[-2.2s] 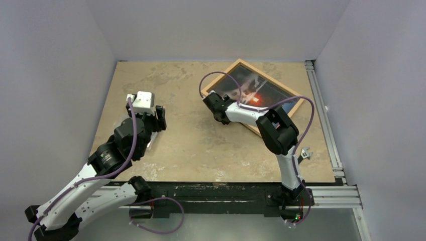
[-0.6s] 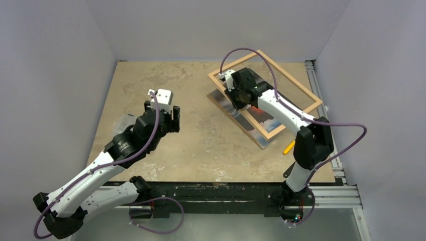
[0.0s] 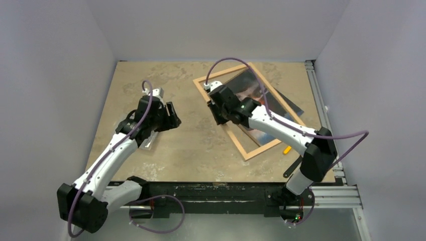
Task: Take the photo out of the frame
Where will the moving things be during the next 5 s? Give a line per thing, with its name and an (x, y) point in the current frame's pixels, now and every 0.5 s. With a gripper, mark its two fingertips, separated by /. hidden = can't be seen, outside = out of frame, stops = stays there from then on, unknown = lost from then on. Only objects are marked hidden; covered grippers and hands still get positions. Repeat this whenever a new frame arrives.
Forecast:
wooden picture frame: (248, 109) (228, 134) (212, 141) (211, 145) (206, 147) (200, 147) (207, 149) (200, 147) (197, 143) stops
clear plastic parts box: (136, 131) (132, 132) (129, 131) (127, 130) (127, 130) (126, 130) (125, 130) (121, 130) (117, 129) stops
robot's left gripper: (169, 124)/(180, 121) (162, 133)/(169, 128) (151, 132)/(158, 124) (123, 120)/(135, 109) (128, 110)/(140, 100) (145, 103)/(158, 99) (148, 107)/(161, 104) (149, 108)/(162, 105) (153, 107)/(166, 104) (218, 101)/(228, 101) (251, 109)/(261, 109)
robot's right gripper: (217, 118)/(221, 115) (198, 146)/(202, 144) (183, 158)/(187, 156) (173, 163)/(177, 161) (171, 169)/(174, 167) (172, 165)/(175, 162) (178, 169)/(182, 167) (170, 167)/(173, 164) (169, 163)/(178, 154) (241, 137)/(254, 136) (288, 117)/(298, 124)

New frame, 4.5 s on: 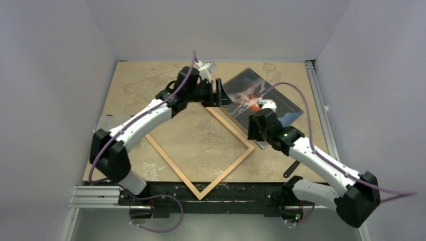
robot's left gripper: (223, 103)/(233, 103) (253, 109)/(262, 109) (248, 117)/(257, 118) (245, 122)/(254, 123) (245, 121)/(254, 122) (245, 121)/(254, 122) (248, 120)/(257, 121) (253, 116)/(262, 116) (250, 119)/(259, 120) stops
robot's right gripper: (248, 133)/(260, 133) (290, 117)/(299, 124) (301, 121)/(303, 122) (298, 124)/(299, 125) (295, 120)/(296, 121) (292, 119)/(294, 122) (292, 119)/(293, 121) (300, 114)/(303, 118) (303, 110)/(305, 114) (304, 108)/(304, 110) (302, 108)/(303, 110)

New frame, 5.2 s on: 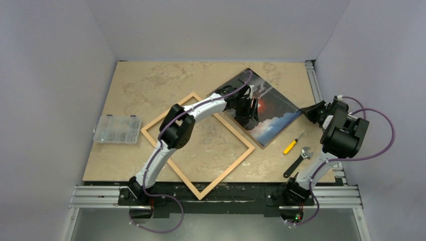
sunset photo: (256, 105) (260, 108) (263, 109) (266, 110) (274, 112) (287, 112) (276, 91) (264, 71) (253, 66) (247, 88) (250, 98)
robot's left gripper: (249, 121)/(258, 122) (250, 121)/(260, 121) (253, 118)/(264, 117) (253, 105)/(263, 104) (244, 107)/(254, 106) (238, 104)/(247, 105) (223, 103)/(231, 104) (207, 102)/(217, 103) (200, 99)/(211, 100) stops
robot's right gripper: (301, 109)/(302, 110) (307, 111)/(307, 112) (310, 106)/(311, 107) (310, 105)/(311, 106) (319, 106)/(320, 106) (339, 88)/(340, 89) (349, 46)/(351, 47) (292, 16)/(293, 17) (276, 18)/(276, 19) (295, 89)/(296, 90) (299, 100)/(299, 101)

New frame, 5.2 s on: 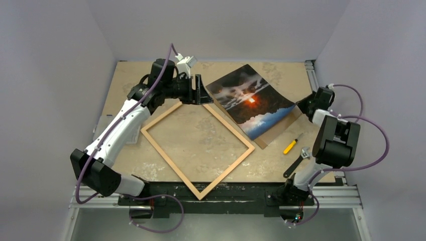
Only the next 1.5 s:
robot's left gripper: (203, 99)/(213, 100) (203, 101)/(213, 102) (185, 107)/(196, 112) (132, 107)/(145, 111)
robot's right gripper: (297, 103)/(297, 103) (296, 103)/(304, 109) (268, 115)/(281, 118) (310, 122)/(328, 124)

